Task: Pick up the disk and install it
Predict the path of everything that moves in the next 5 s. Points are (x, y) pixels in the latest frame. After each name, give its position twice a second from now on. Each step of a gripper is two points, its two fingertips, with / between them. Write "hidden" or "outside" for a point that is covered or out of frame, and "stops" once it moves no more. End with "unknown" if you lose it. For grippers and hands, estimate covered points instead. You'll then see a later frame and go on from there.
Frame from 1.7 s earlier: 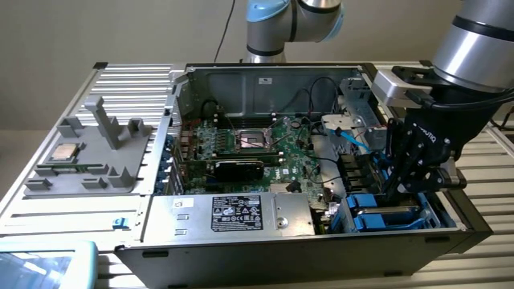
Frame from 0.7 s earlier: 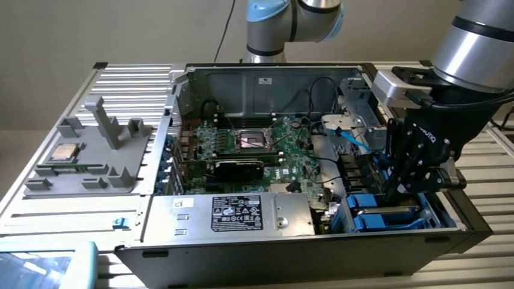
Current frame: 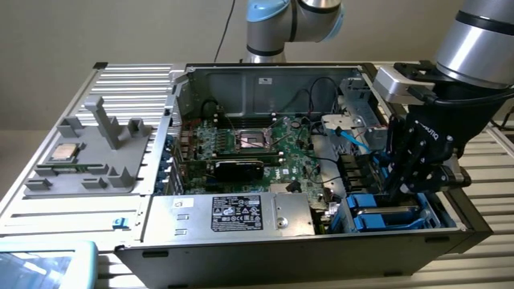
gripper: (391, 191)/(397, 200) (396, 185)/(401, 194) (403, 176)/(409, 184) (411, 166)/(418, 174) (409, 157)/(416, 165) (403, 151)/(409, 159) (397, 146)/(403, 153) (397, 147)/(403, 154) (395, 149)/(401, 156) (391, 149)/(397, 156) (391, 150)/(396, 157)

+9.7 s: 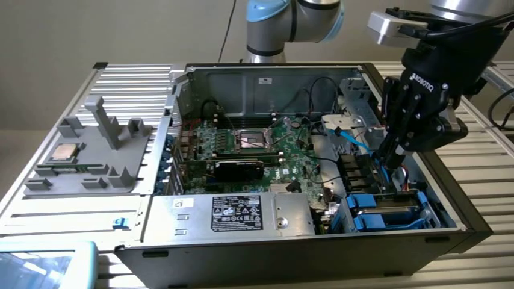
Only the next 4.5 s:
gripper: (386, 157)/(391, 164) (386, 158)/(391, 165) (388, 160)/(390, 163) (388, 161)/(390, 163) (386, 163)/(388, 166) (386, 166)/(388, 169) (386, 168)/(388, 171) (387, 172)/(389, 176) (387, 175)/(389, 179) (387, 178)/(389, 181)

